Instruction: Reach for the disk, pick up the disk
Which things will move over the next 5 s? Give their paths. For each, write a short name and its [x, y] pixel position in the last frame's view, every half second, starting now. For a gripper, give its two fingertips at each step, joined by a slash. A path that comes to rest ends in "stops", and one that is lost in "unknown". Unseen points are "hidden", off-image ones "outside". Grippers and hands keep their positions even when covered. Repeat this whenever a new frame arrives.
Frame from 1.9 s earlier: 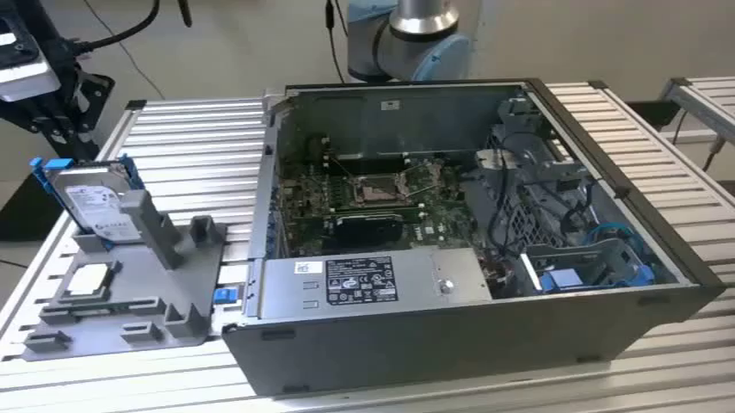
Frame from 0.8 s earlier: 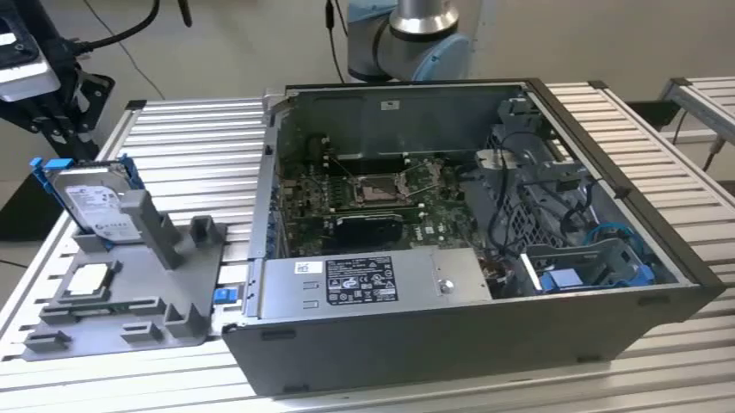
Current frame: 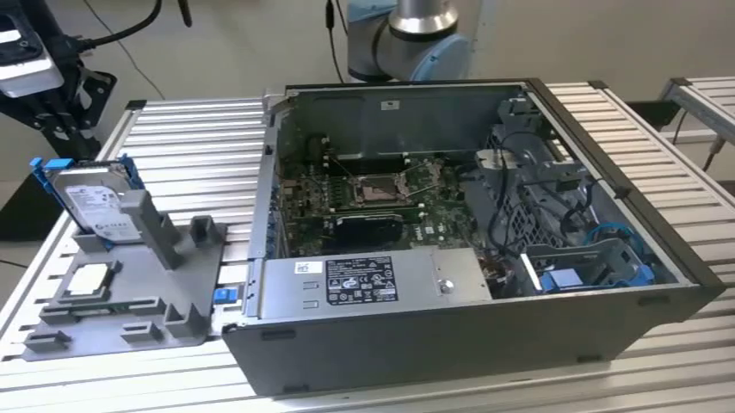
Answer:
gripper: [97, 159]/[97, 159] [92, 154]/[92, 154] [80, 152]/[80, 152] [74, 153]/[74, 153] [69, 154]/[69, 154] [63, 157]/[63, 157] [59, 159]/[59, 159] [55, 160]/[55, 160] stops

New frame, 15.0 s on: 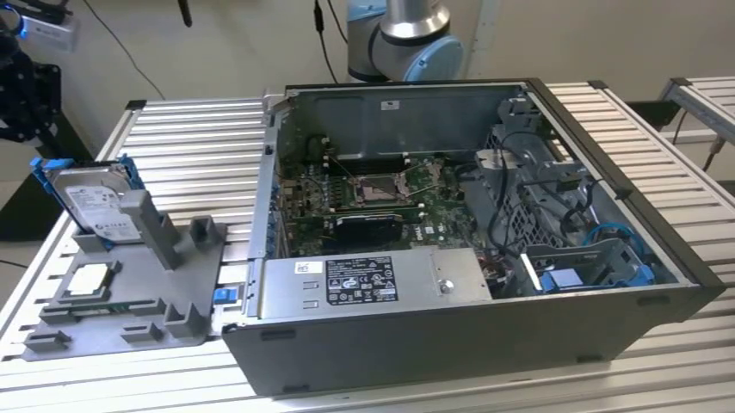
gripper: [60, 164]/[60, 164] [57, 165]/[57, 165] [62, 155]/[43, 171] [74, 136]/[22, 180] [74, 136]/[26, 180] [76, 138]/[33, 182] [78, 142]/[41, 186] [81, 148]/[46, 192] [85, 153]/[51, 197] [88, 158]/[56, 202] [92, 163]/[61, 207]

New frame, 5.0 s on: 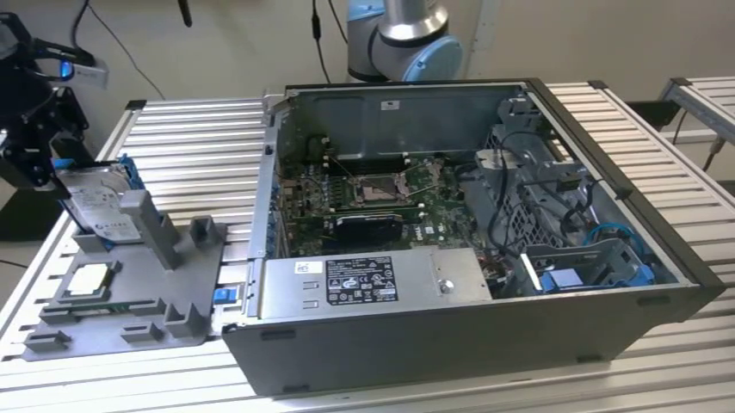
gripper: [92, 163]/[61, 207] [96, 168]/[66, 212] [99, 173]/[70, 217] [102, 177]/[74, 221] [105, 179]/[78, 224] [105, 180]/[78, 224] [98, 207]/[98, 207] stops

